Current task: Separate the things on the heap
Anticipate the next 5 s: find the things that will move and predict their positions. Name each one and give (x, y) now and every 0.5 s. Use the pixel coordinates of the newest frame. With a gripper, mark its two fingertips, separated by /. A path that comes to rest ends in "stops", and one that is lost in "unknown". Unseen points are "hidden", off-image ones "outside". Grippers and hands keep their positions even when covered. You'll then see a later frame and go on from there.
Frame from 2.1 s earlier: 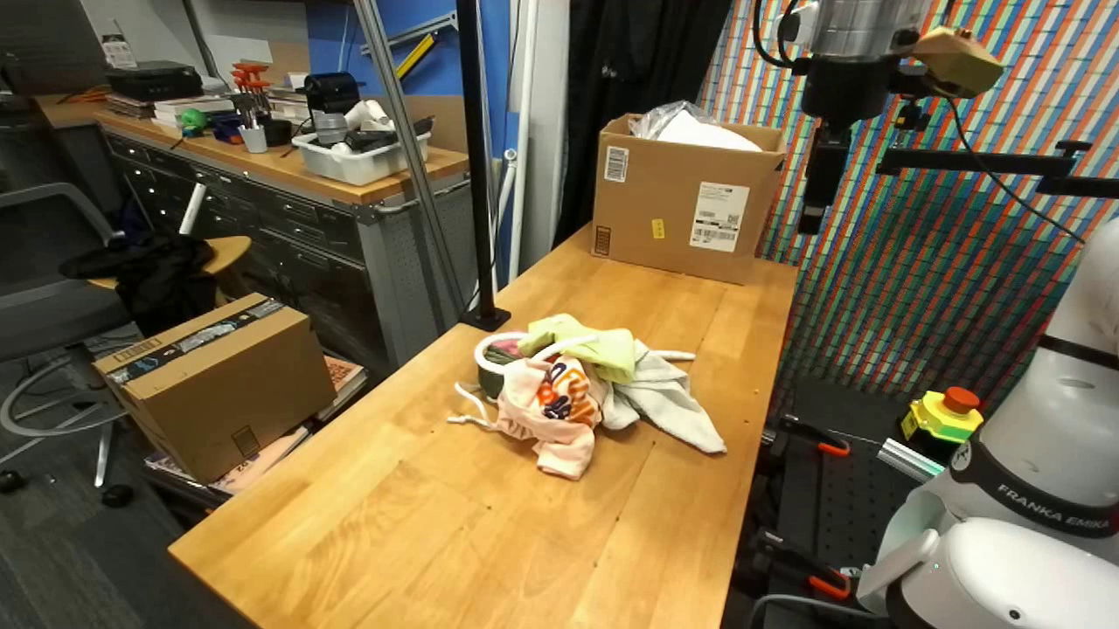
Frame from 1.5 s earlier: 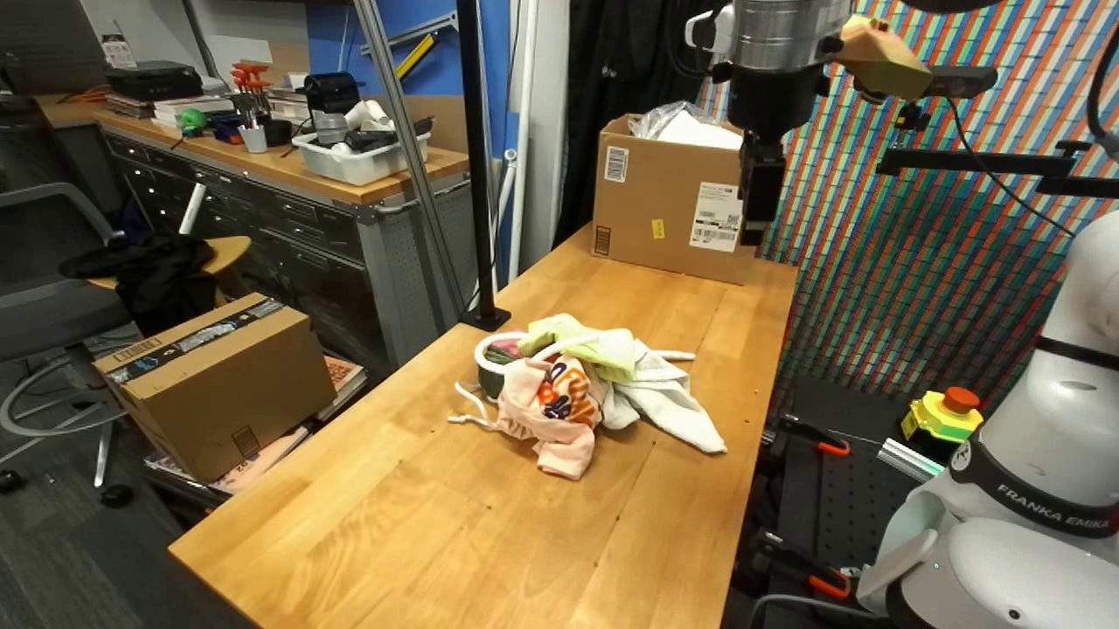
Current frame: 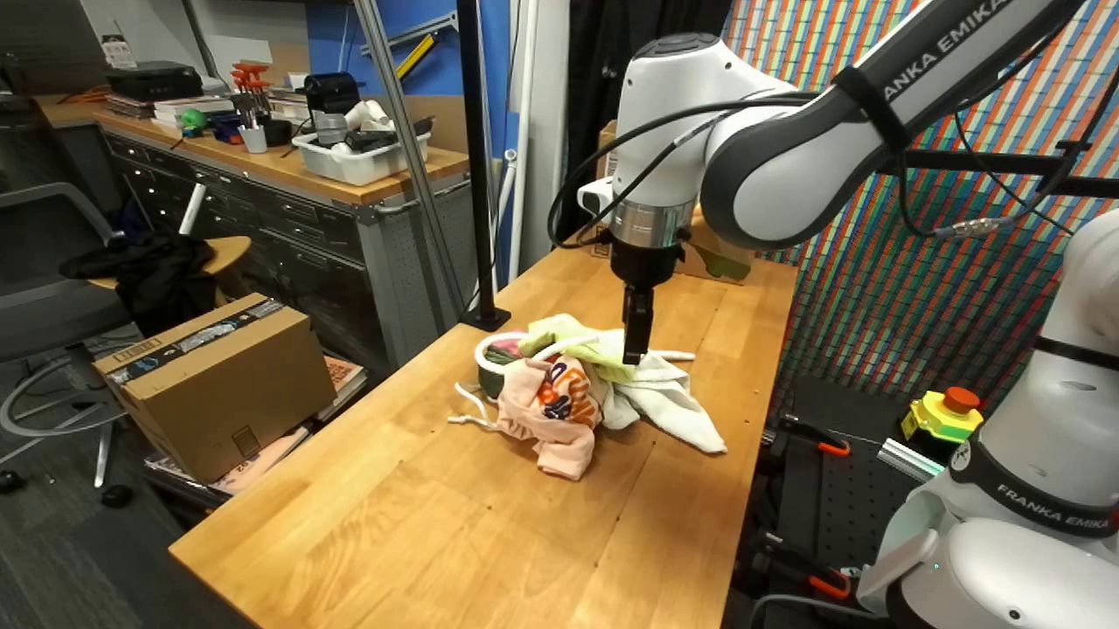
yellow cloth: (582, 346) (582, 346) (582, 346) (582, 346) (584, 344) (587, 333) (589, 278) (602, 209) (611, 173) (596, 170) (594, 179)
gripper: (630, 315)/(631, 360) (611, 340)/(612, 387) (607, 338)/(606, 383) (605, 348)/(603, 370) (612, 352)/(612, 354) (615, 323)/(615, 325) (610, 231)/(609, 233) (622, 151)/(621, 153) (631, 101)/(629, 103) (615, 84)/(613, 86) (601, 110)/(600, 112)

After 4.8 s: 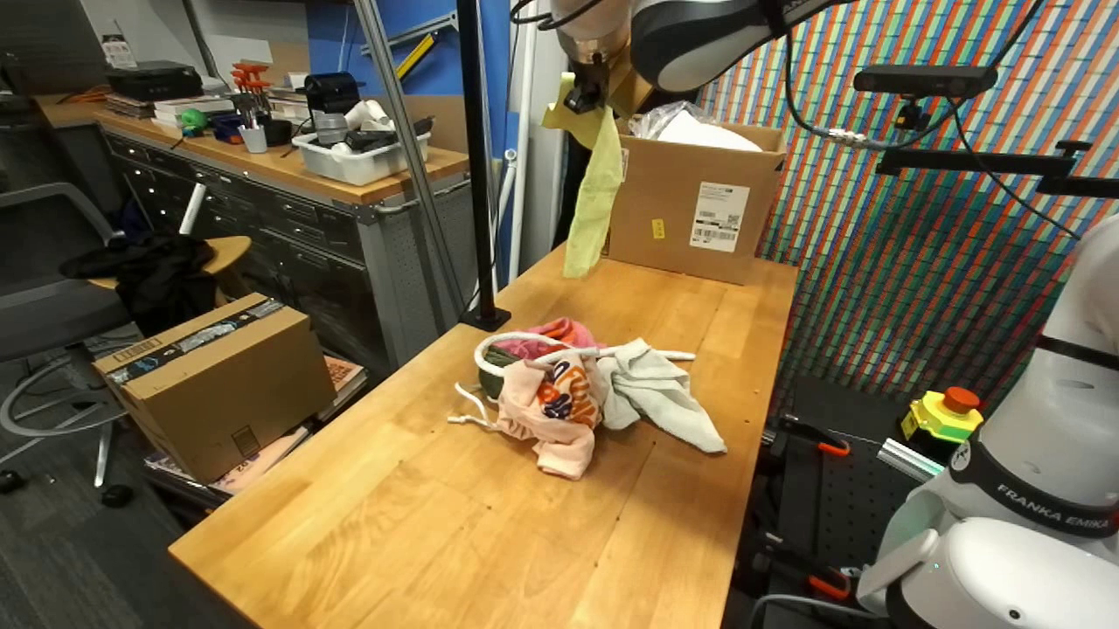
yellow cloth: (587, 168) (604, 194) (614, 192) (615, 266) stops
gripper: (602, 97)/(601, 99) (610, 119)/(609, 121) (630, 115)/(625, 120) (647, 110)/(622, 134) (639, 134)/(610, 174) (640, 186)/(619, 233) (631, 252)/(626, 305) (604, 310)/(607, 370) (591, 354)/(578, 413) (592, 396)/(572, 455) (564, 395)/(540, 452)

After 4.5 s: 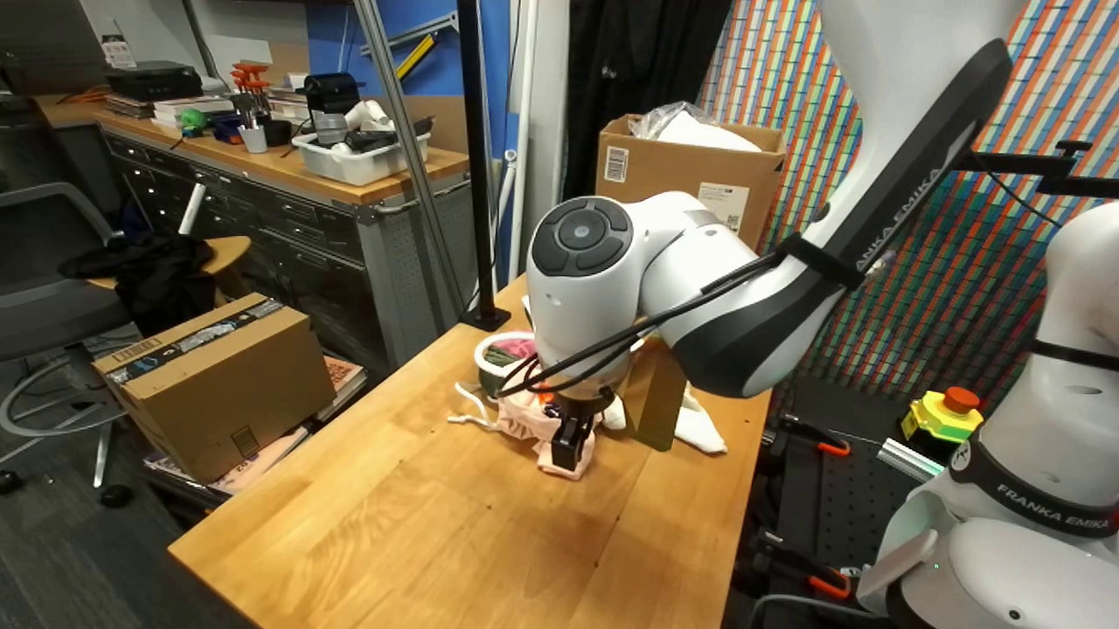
peach printed shirt: (551, 411) (551, 411) (551, 411) (551, 414) (553, 416) (567, 401) (584, 354) (593, 300) (584, 285) (540, 342) (461, 392)
gripper: (593, 394)/(573, 453) (566, 396)/(541, 453) (561, 379)/(535, 428) (569, 380)/(546, 423) (568, 397)/(560, 413) (584, 386)/(582, 393) (596, 308)/(595, 316) (606, 235)/(607, 244) (593, 227)/(595, 237) (540, 283)/(543, 295) (478, 342)/(479, 355)

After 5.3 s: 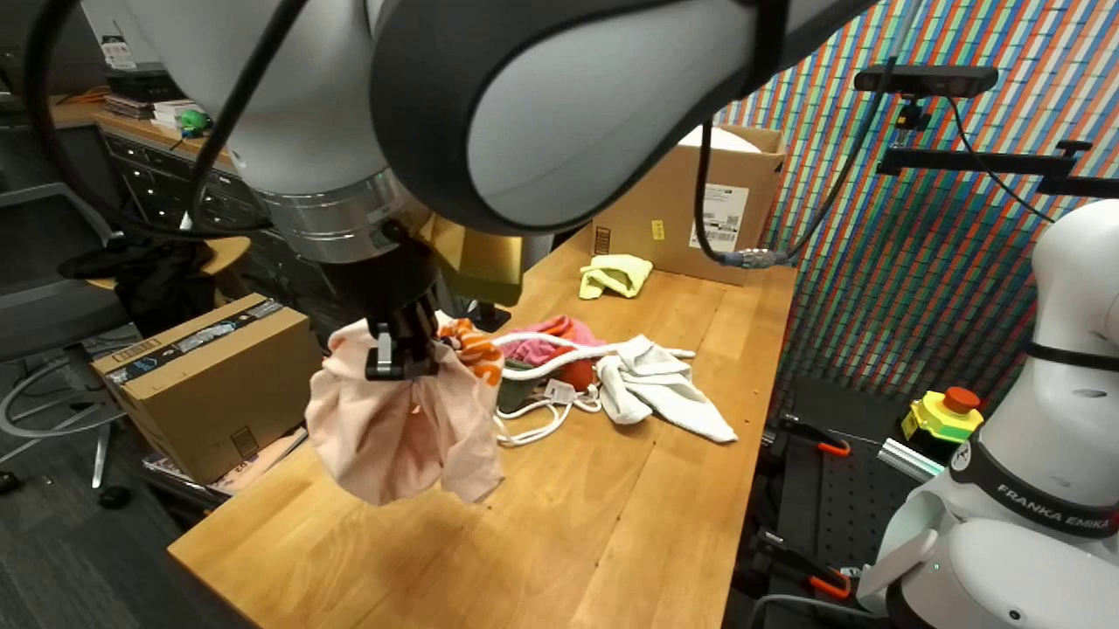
peach printed shirt: (407, 409) (383, 451) (359, 493) (336, 533) stops
gripper: (431, 354)/(428, 365) (364, 371)/(356, 382) (329, 362)/(289, 396) (384, 336)/(327, 398) (477, 305)/(436, 353) (513, 295)/(476, 336) (525, 317)/(490, 358) (529, 341)/(497, 383) (525, 346)/(495, 389) (519, 350)/(503, 375) (511, 357)/(507, 363)

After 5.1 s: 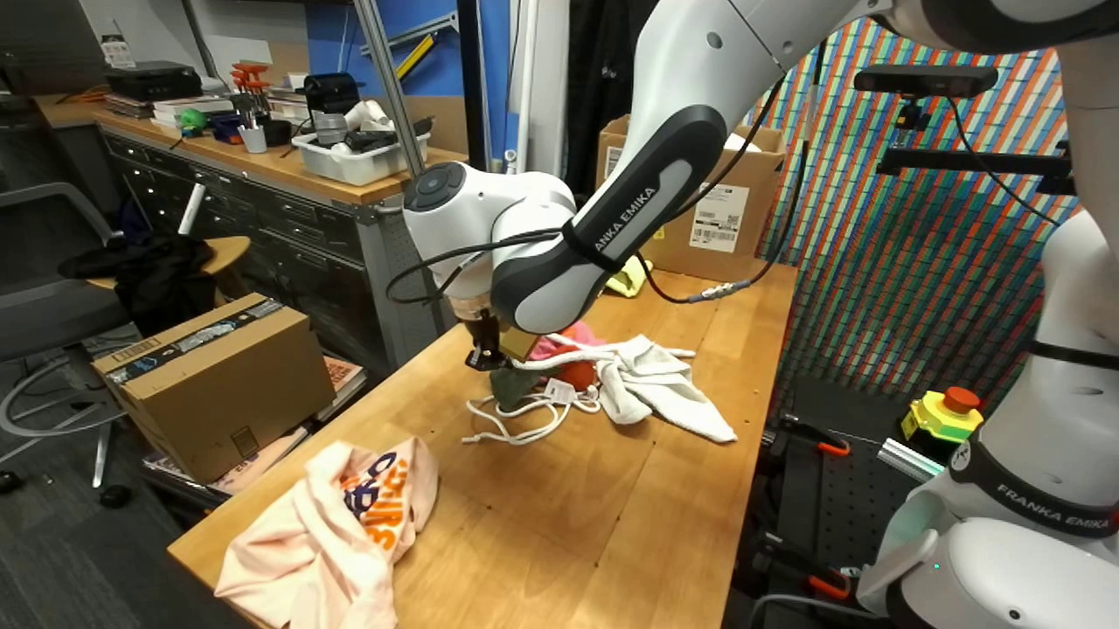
thick white rope: (566, 353) (575, 332) (594, 299) (631, 251) (674, 232) (704, 232) (735, 232) (746, 256) (730, 303) stops
gripper: (512, 356)/(508, 363) (519, 311)/(515, 318) (558, 233)/(554, 240) (619, 173)/(615, 180) (672, 158)/(667, 164) (721, 151)/(715, 158) (755, 152)/(750, 158) (757, 170)/(752, 177) (761, 167)/(742, 193) (737, 178)/(709, 217) (702, 220)/(673, 261)

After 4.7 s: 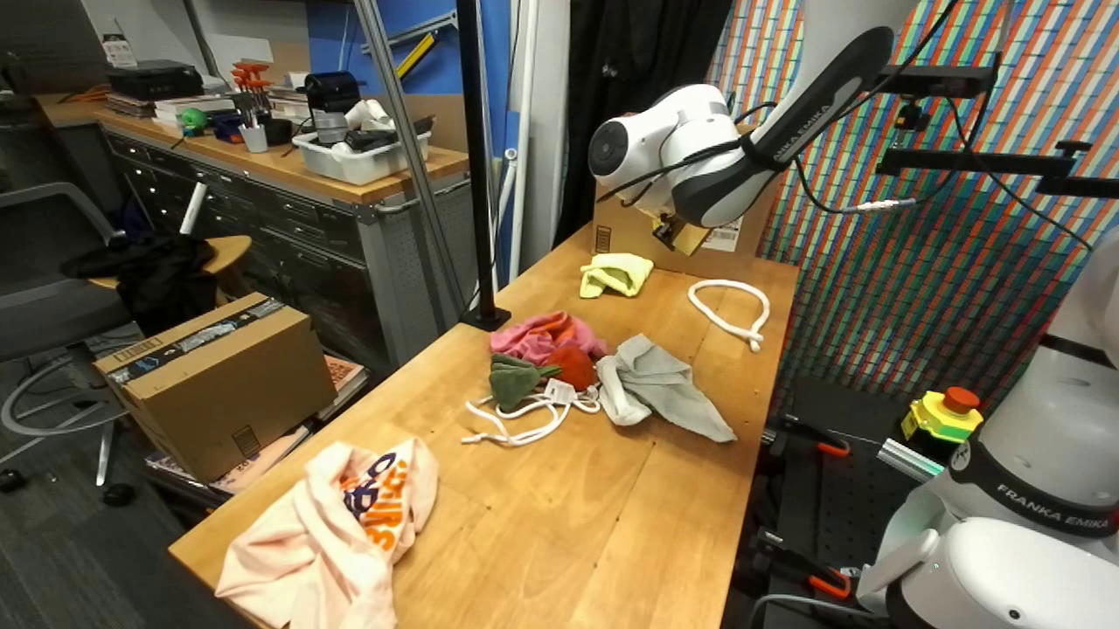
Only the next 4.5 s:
light grey cloth: (657, 388) (657, 388) (657, 388) (657, 388) (657, 388) (658, 388) (659, 392) (650, 413) (636, 440) (623, 466)
gripper: (718, 197)/(689, 236) (688, 240)/(663, 282) (652, 281)/(633, 321) (661, 324)/(647, 364) (671, 360)/(660, 397) (668, 377)/(661, 404) (668, 389)/(666, 397) (666, 374)/(666, 380) (651, 371)/(653, 378) (643, 437)/(645, 445)

